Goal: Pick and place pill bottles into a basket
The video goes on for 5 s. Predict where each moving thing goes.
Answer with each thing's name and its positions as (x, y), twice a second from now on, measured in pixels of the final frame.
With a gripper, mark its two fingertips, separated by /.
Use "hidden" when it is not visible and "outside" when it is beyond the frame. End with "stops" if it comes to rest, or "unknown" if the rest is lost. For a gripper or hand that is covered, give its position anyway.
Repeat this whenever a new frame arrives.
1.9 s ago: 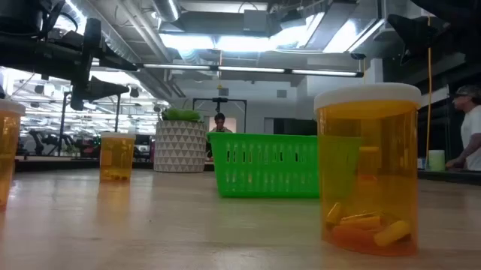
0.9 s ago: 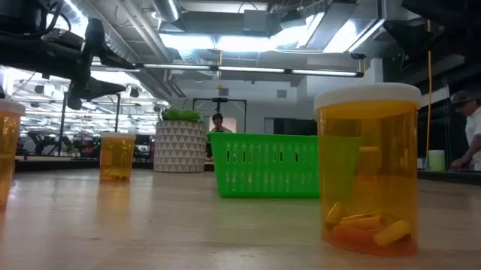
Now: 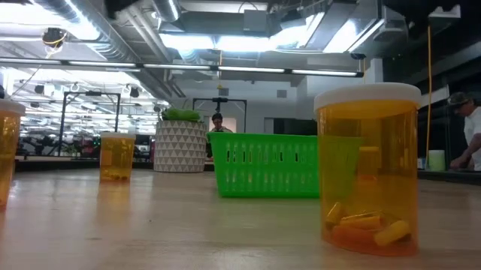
robot's left gripper: outside (217, 44)/(224, 23) (184, 32)/(192, 10) (163, 23)/outside (160, 21)/outside (157, 17)/outside (157, 17)/outside (158, 14)/outside stops
robot's right gripper: outside/(380, 8) (382, 45)/(379, 51) (370, 94)/(367, 101) (352, 96)/(352, 105) (366, 130)/(364, 134) (379, 159)/(378, 159) (368, 157)/(368, 157) (367, 160)/(368, 158) stops

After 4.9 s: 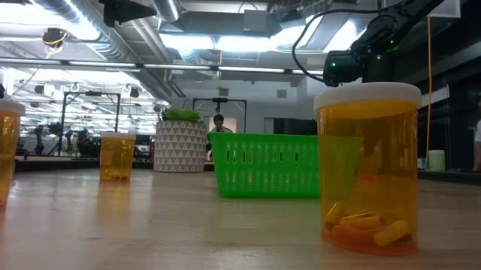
amber pill bottle with white cap: (368, 163) (368, 163) (351, 135) (329, 101) (311, 74) (301, 83) (298, 110) (296, 137) (306, 145) (315, 152) (325, 160)
green plastic basket: (284, 165) (284, 165) (284, 165) (284, 165) (284, 165) (284, 165) (284, 165) (284, 165) (293, 165) (302, 165) (311, 165)
robot's left gripper: (158, 11)/outside (158, 11)/outside (158, 11)/outside (158, 12)/outside (163, 16)/outside (169, 16)/outside (171, 13)/outside (171, 12)/outside (172, 6)/outside stops
robot's right gripper: (370, 160)/(371, 160) (370, 159)/(371, 160) (366, 159)/(367, 159) (333, 109)/(332, 113) (316, 55)/(312, 66) (305, 60)/(298, 74) (301, 113)/(294, 120) (304, 130)/(296, 133) (314, 151)/(305, 152) (323, 153)/(314, 153) (335, 161)/(324, 159)

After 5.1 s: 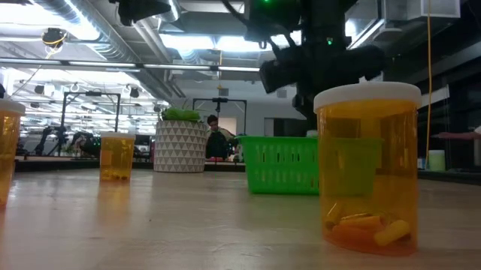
amber pill bottle with white cap: (323, 158) (307, 157) (281, 159) (283, 160) stops
robot's left gripper: (172, 7)/outside (172, 8)/outside (172, 6)/outside outside (159, 7)/outside (143, 72)/(131, 58) (132, 122)/(116, 109) (128, 142)/(116, 139) (127, 148)/(116, 146) (125, 149)/(116, 146) (129, 146)/(122, 144)
robot's right gripper: (332, 156)/(322, 155) (325, 132)/(315, 135) (332, 141)/(323, 142) (315, 97)/(312, 99) (348, 12)/(349, 25) (347, 12)/(344, 22) (343, 5)/(340, 15) outside/(338, 10) stops

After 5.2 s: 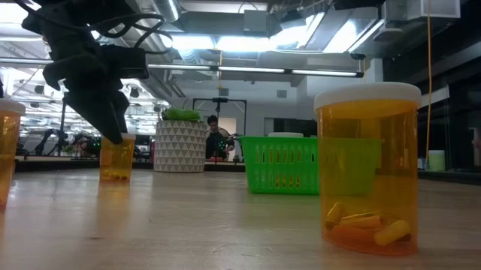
amber pill bottle with white cap: (116, 157) (121, 152) (151, 120) (212, 73) (271, 71) (302, 85) (313, 98) (320, 116) (322, 137) (325, 155) (328, 161)
robot's left gripper: (128, 147)/(120, 144) (127, 147)/(119, 144) (163, 112)/(157, 106) (212, 53)/(208, 40) (279, 65)/(274, 53) (308, 79)/(304, 68) (319, 91)/(316, 79) (328, 108)/(325, 95) (329, 127)/(326, 116) (328, 132)/(325, 122) (327, 133)/(324, 124)
robot's right gripper: outside/(337, 8) outside/(337, 8) outside/(337, 8) outside/(337, 8) outside/(336, 7) (359, 21)/(356, 28) (370, 22)/(366, 30) stops

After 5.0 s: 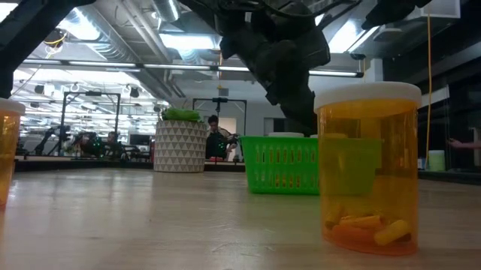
robot's left gripper: (328, 132)/(325, 123) (294, 41)/(296, 39) (231, 30)/(229, 22) (202, 75)/(195, 71) (206, 63)/(199, 58) (208, 63)/(201, 59) (211, 61)/(204, 57) stops
robot's right gripper: (370, 21)/(366, 29) (379, 19)/(364, 35) (469, 11)/(424, 49) outside/(473, 95) outside outside outside outside outside outside (474, 132)/(462, 144)

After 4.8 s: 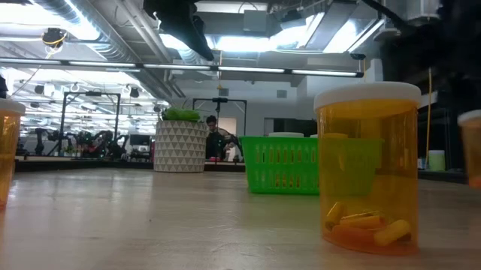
amber pill bottle with white cap: (478, 149) (409, 98) (360, 80) (346, 97) (348, 104) (357, 134) (360, 143) (361, 146) (361, 147) stops
robot's right gripper: outside (432, 99)/(424, 113) (358, 69)/(353, 85) (349, 90)/(343, 105) (353, 98)/(345, 112) (362, 111)/(353, 123) (369, 119)/(360, 131) (371, 119)/(361, 131) (373, 119)/(361, 132) (366, 120)/(355, 134) (370, 123)/(359, 138)

